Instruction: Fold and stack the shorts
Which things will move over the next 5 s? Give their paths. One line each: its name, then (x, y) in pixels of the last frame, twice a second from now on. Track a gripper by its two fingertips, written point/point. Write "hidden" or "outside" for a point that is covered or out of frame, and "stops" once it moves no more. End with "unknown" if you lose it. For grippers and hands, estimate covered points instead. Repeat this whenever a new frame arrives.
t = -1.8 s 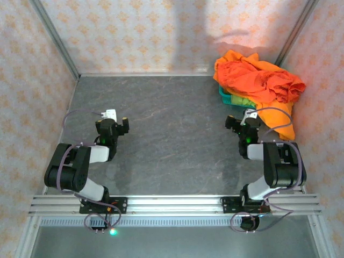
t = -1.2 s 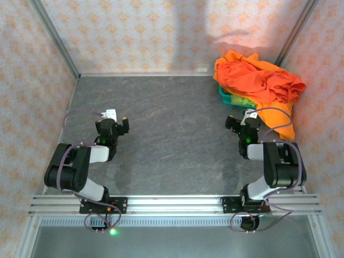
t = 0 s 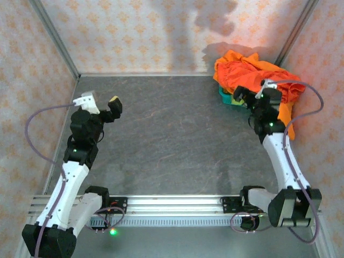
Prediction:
red-orange drawstring shorts: (260, 81) (260, 81) (260, 81) (259, 79) (234, 72) (169, 74) (152, 95) (156, 116) stops
robot's left gripper: (94, 101)/(115, 97) (114, 111)/(132, 110) (114, 114)/(132, 115) (113, 115)/(131, 115) (112, 115)/(130, 115) (104, 113)/(124, 113) (102, 114)/(122, 113) (112, 114)/(129, 109) (113, 127)/(128, 119) (116, 137)/(130, 128) (133, 131)/(141, 126)
robot's right gripper: (240, 89)/(259, 96) (230, 71)/(249, 77) (227, 85)/(236, 86) (241, 67)/(241, 67) (222, 37)/(222, 37) (165, 32)/(165, 32) (193, 88)/(212, 86) (170, 108)/(185, 103) (165, 118)/(177, 114) (171, 127)/(173, 126) (170, 119)/(170, 119)

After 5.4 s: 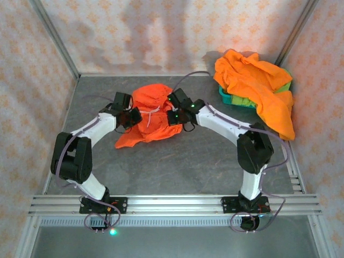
red-orange drawstring shorts: (154, 116) (163, 120) (174, 125) (178, 127) (177, 127) (175, 125) (175, 125) (175, 125) (175, 124) (173, 116) (174, 113)
robot's left gripper: (139, 119)/(139, 119) (155, 105)/(156, 105) (131, 121)/(149, 118) (132, 148)/(143, 142) (140, 145)/(142, 143) (138, 128)/(138, 128) (138, 129)/(138, 129) (138, 131)/(138, 131) (137, 131)/(137, 131) (122, 112)/(122, 112) (103, 99)/(103, 99)
robot's right gripper: (173, 118)/(173, 118) (189, 111)/(189, 111) (212, 136)/(220, 136) (208, 133)/(223, 136) (207, 132)/(222, 135) (198, 129)/(215, 129) (191, 139)/(203, 135) (191, 142)/(201, 138) (198, 141)/(198, 141) (208, 114)/(208, 114) (224, 103)/(224, 103)

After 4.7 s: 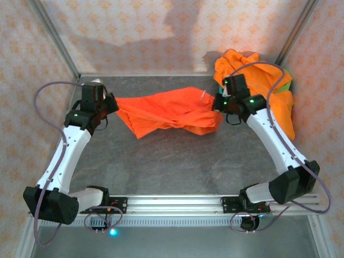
red-orange drawstring shorts: (172, 110) (175, 114) (173, 114) (171, 113) (168, 122) (167, 128) (167, 128) (166, 129) (166, 131) stops
robot's left gripper: (111, 101)/(111, 101) (104, 101)/(104, 101) (93, 39)/(93, 39) (65, 47)/(65, 47) (105, 119)/(115, 117) (108, 107)/(124, 100) (124, 123)/(137, 113) (128, 127)/(140, 117) (124, 122)/(135, 112) (121, 116)/(133, 106) (147, 88)/(160, 80)
robot's right gripper: (217, 103)/(217, 103) (223, 103)/(223, 103) (211, 46)/(211, 46) (221, 54)/(221, 54) (210, 123)/(217, 123) (191, 128)/(202, 126) (182, 149)/(195, 149) (189, 160)/(203, 161) (193, 165)/(208, 166) (191, 156)/(208, 158) (201, 120)/(217, 126)

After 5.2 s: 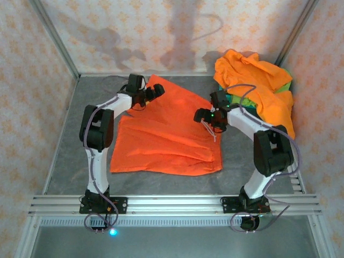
red-orange drawstring shorts: (166, 132) (160, 131) (154, 125) (156, 124) stops
robot's left gripper: (150, 99)/(163, 91) (136, 107)/(147, 97) (127, 105)/(138, 94) (115, 94)/(127, 83) (107, 153)/(121, 140) (106, 176)/(115, 167) (113, 175)/(119, 170) (116, 163)/(116, 163) (114, 155)/(114, 155) stops
robot's right gripper: (198, 119)/(214, 124) (191, 119)/(207, 123) (183, 106)/(199, 109) (187, 100)/(203, 106) (195, 98)/(212, 105) (203, 110)/(220, 117) (204, 113)/(221, 120) (206, 120)/(222, 127) (212, 138)/(222, 142) (209, 138)/(217, 140) (209, 138)/(218, 139)

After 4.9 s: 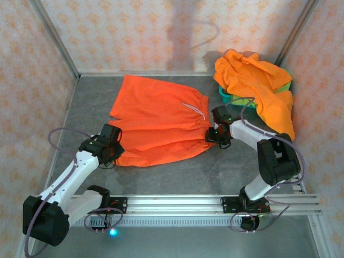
red-orange drawstring shorts: (157, 123) (157, 123) (157, 114) (157, 113) (159, 116) (160, 115) (163, 113) (165, 111) (165, 112) stops
robot's left gripper: (115, 153)/(115, 153) (116, 153)/(116, 153) (105, 137)/(105, 137) (90, 119)/(90, 119) (85, 102)/(85, 102) (98, 90)/(98, 90) (111, 76)/(111, 76) (119, 68)/(119, 68) (120, 66)/(129, 60) (118, 70)/(133, 59) (137, 116)/(150, 106)
robot's right gripper: (209, 139)/(217, 141) (208, 139)/(215, 140) (213, 135)/(213, 135) (214, 120)/(214, 120) (217, 116)/(217, 116) (219, 115)/(219, 115) (220, 112)/(220, 112) (220, 109)/(220, 109) (216, 102)/(225, 109) (202, 91)/(212, 101) (191, 119)/(202, 129)

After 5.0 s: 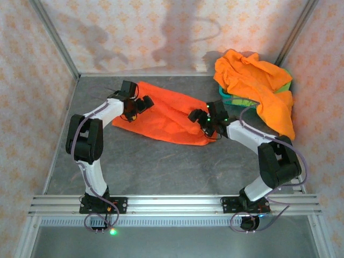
red-orange drawstring shorts: (166, 115) (166, 117) (163, 121) (162, 122) (162, 122) (162, 121) (161, 122) (161, 122) (161, 123) (162, 124) (161, 126)
robot's left gripper: (137, 115)/(150, 105) (134, 127)/(148, 117) (128, 126)/(143, 118) (134, 125)/(148, 118) (135, 131)/(148, 124) (135, 130)/(148, 123) (131, 127)/(144, 119) (134, 92)/(146, 82) (144, 94)/(153, 83) (143, 93)/(152, 82) (137, 97)/(147, 87)
robot's right gripper: (191, 118)/(201, 128) (195, 133)/(207, 141) (200, 123)/(214, 128) (202, 108)/(212, 111) (209, 112)/(209, 112) (217, 108)/(217, 108) (212, 111)/(223, 115) (192, 114)/(206, 120) (193, 137)/(206, 143) (195, 142)/(209, 148) (196, 138)/(213, 144)

